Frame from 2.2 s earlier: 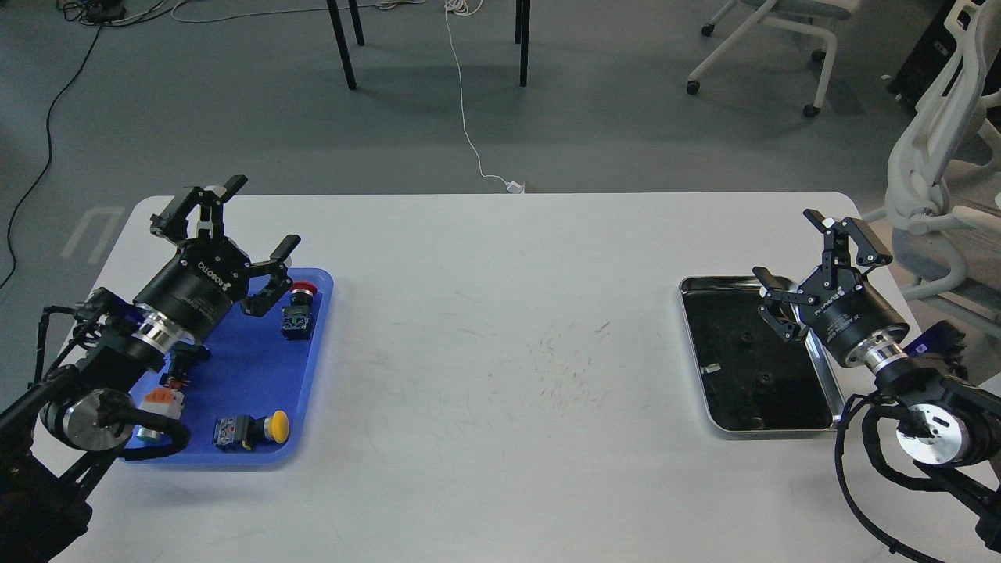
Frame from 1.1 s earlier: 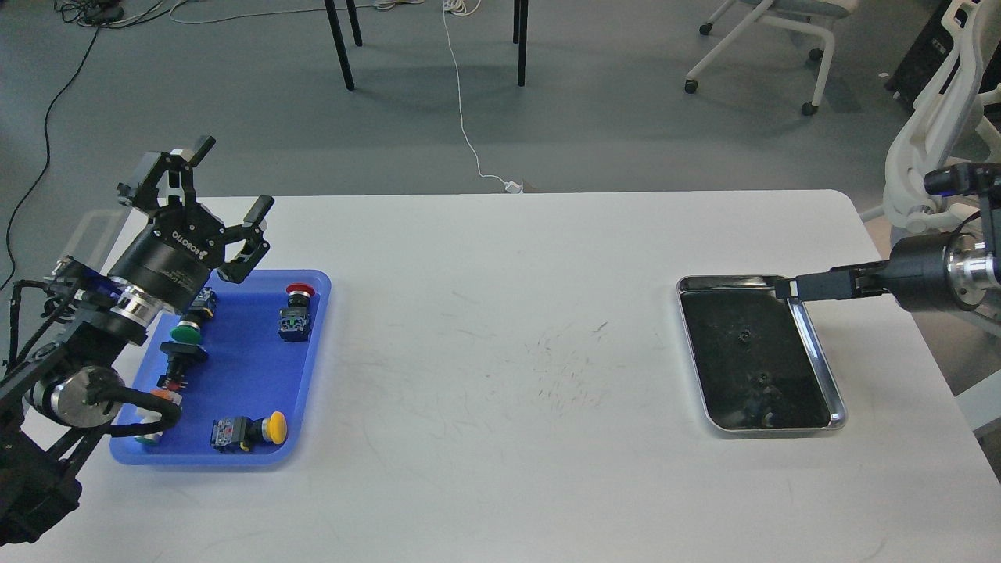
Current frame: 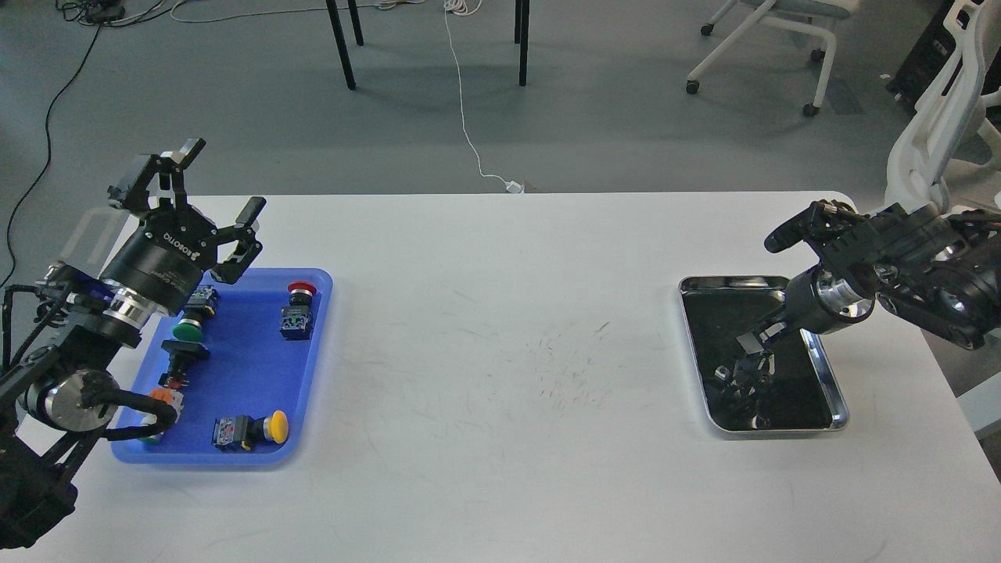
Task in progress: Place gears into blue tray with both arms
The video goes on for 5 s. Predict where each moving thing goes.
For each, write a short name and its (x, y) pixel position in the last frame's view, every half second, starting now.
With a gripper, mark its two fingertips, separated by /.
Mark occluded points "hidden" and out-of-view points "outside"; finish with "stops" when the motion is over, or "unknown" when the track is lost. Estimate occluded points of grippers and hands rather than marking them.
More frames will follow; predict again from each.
small black gear: hidden (745, 338) (745, 338) (715, 298) (620, 290) (528, 324) (524, 354) (526, 369) stops
robot's left gripper: (198, 145)/(257, 198) (199, 146)/(258, 199) (196, 144)/(255, 197) (192, 142)/(251, 196) (176, 132)/(239, 185) (163, 112)/(230, 167) (164, 113)/(231, 168) (162, 115)/(229, 170) (162, 116)/(229, 171) (165, 105)/(220, 163) (341, 136)/(339, 172)
robot's right gripper: (741, 343)/(768, 325) (731, 346)/(756, 329) (736, 343)/(746, 336) (735, 319)/(744, 313) (566, 288)/(574, 280) (528, 331)/(536, 322) (523, 357)/(531, 347) (519, 376)/(528, 364) (514, 384)/(536, 354) (461, 291)/(505, 283) (756, 153)/(725, 215)

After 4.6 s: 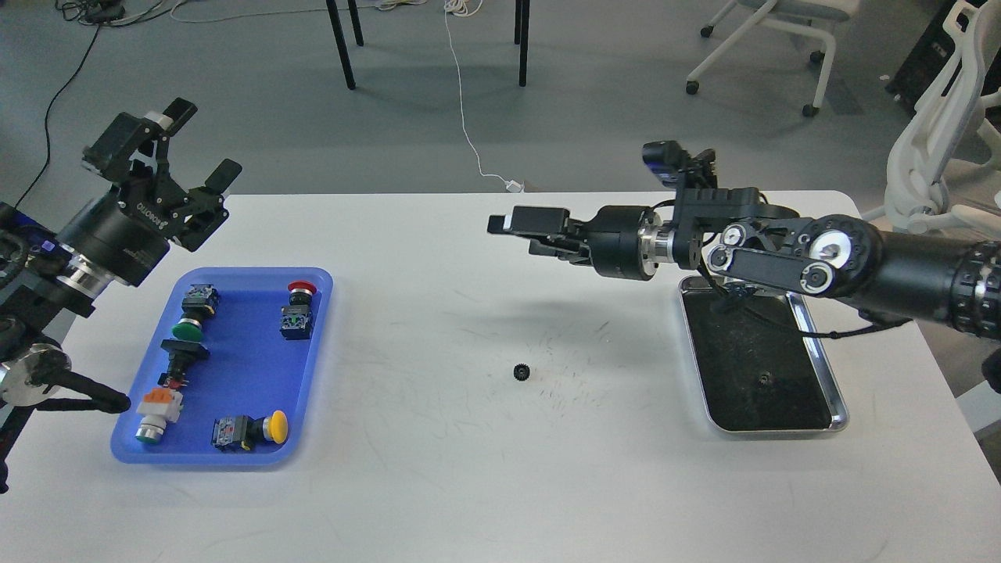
small black gear: (522, 372) (522, 372) (522, 372) (522, 372) (522, 372) (522, 372) (527, 362) (425, 313) (284, 319) (241, 343) (238, 352)
robot's left gripper: (194, 107)/(236, 163) (441, 199)/(416, 210) (559, 374)/(535, 320) (539, 383)/(519, 341) (531, 384)/(513, 348) (526, 383)/(518, 367) (532, 376)/(530, 372) (444, 292)/(442, 286) (251, 332)/(248, 327) (244, 346)/(239, 341) (237, 359)/(230, 350)
robot's right gripper: (506, 210)/(539, 238) (814, 183)/(776, 242) (839, 207)/(799, 264) stops

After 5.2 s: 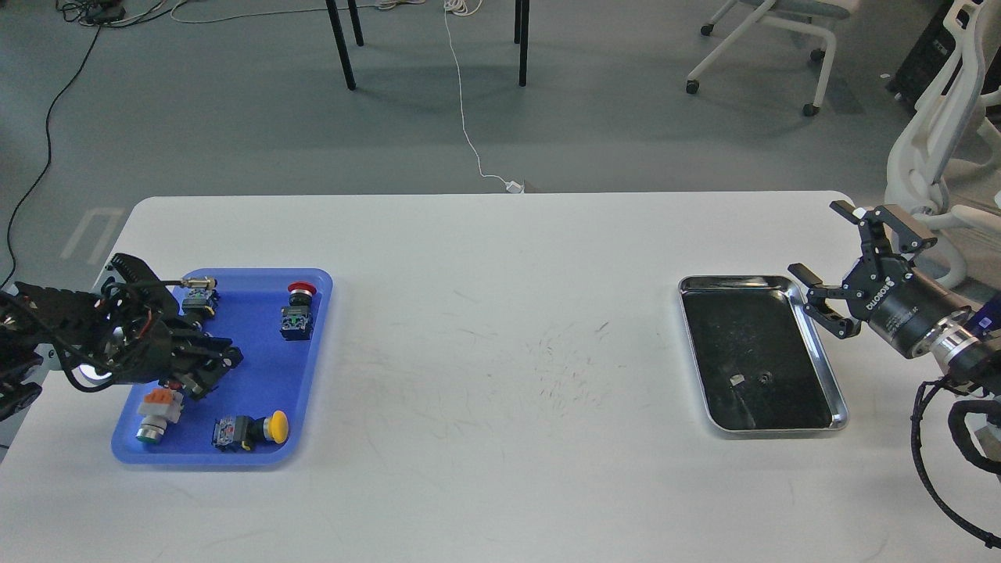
small black gear: (765, 377) (765, 377) (765, 377) (765, 377) (765, 377) hidden hidden hidden (754, 371) (725, 314) (576, 319)
robot's left gripper: (243, 369)/(220, 341) (273, 278)/(228, 257) (262, 116)/(290, 177) (218, 135)/(273, 190) (228, 137)/(282, 193) (230, 136)/(285, 192) (228, 134)/(283, 190) (229, 134)/(283, 191) (227, 132)/(282, 189) (224, 127)/(280, 184) (222, 126)/(278, 183)
robot's right gripper: (834, 205)/(794, 262) (841, 199)/(800, 257) (831, 206)/(791, 263) (810, 229)/(828, 268) (774, 365)/(817, 342) (749, 384)/(782, 359) (743, 385)/(766, 365) (747, 386)/(766, 370) (753, 382)/(760, 375) (713, 310)/(721, 302) (568, 316)/(575, 308)

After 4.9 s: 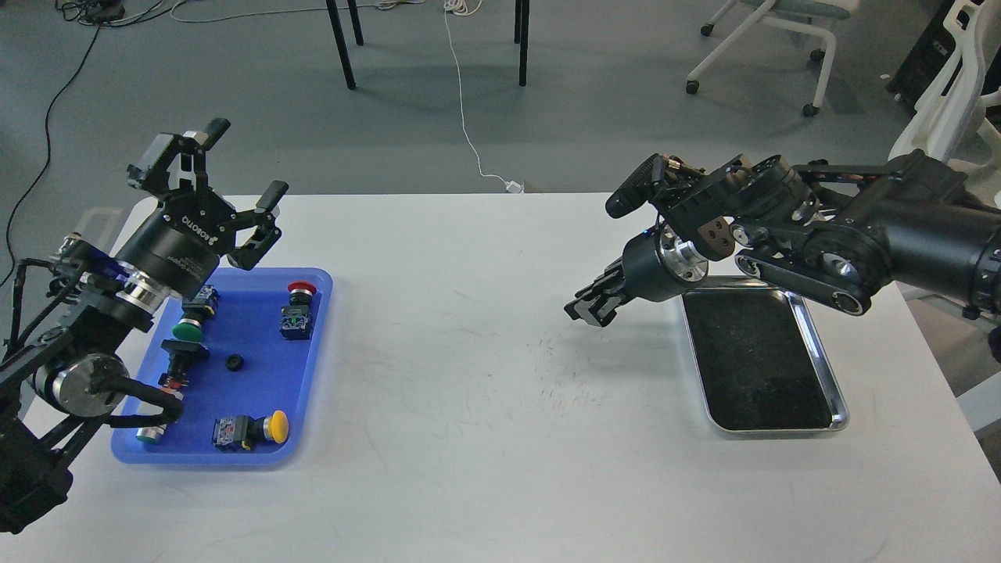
small black gear: (580, 310) (546, 389) (536, 388) (535, 388) (535, 388) (535, 388) (535, 388) (535, 388) (535, 388) (535, 388) (502, 377)
robot's left gripper: (222, 126)/(278, 183) (220, 128)/(277, 184) (219, 129)/(276, 185) (214, 127)/(271, 184) (195, 119)/(253, 176) (300, 125)/(324, 178) (530, 351)/(499, 304) (547, 400)/(528, 353) (555, 414)/(542, 379) (544, 399)/(537, 380) (537, 388)/(535, 382)
robot's right gripper: (579, 310)/(586, 302) (540, 387)/(546, 377) (529, 395)/(536, 385) (513, 395)/(529, 372) (536, 333)/(573, 309) (690, 171)/(683, 225) (812, 218)/(769, 271) (817, 227)/(773, 281) stops

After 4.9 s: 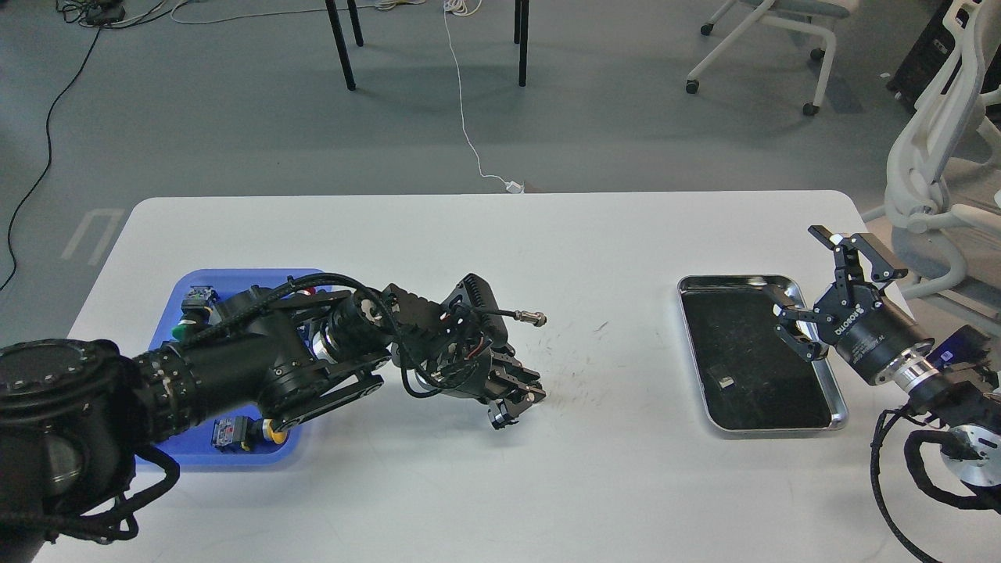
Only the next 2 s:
small black gear: (533, 386) (363, 336) (287, 350) (247, 381) (250, 391)
robot's left gripper: (539, 393)/(536, 388) (399, 321)/(396, 314) (261, 374)/(256, 368) (257, 392)/(239, 370) (291, 304)/(248, 272)

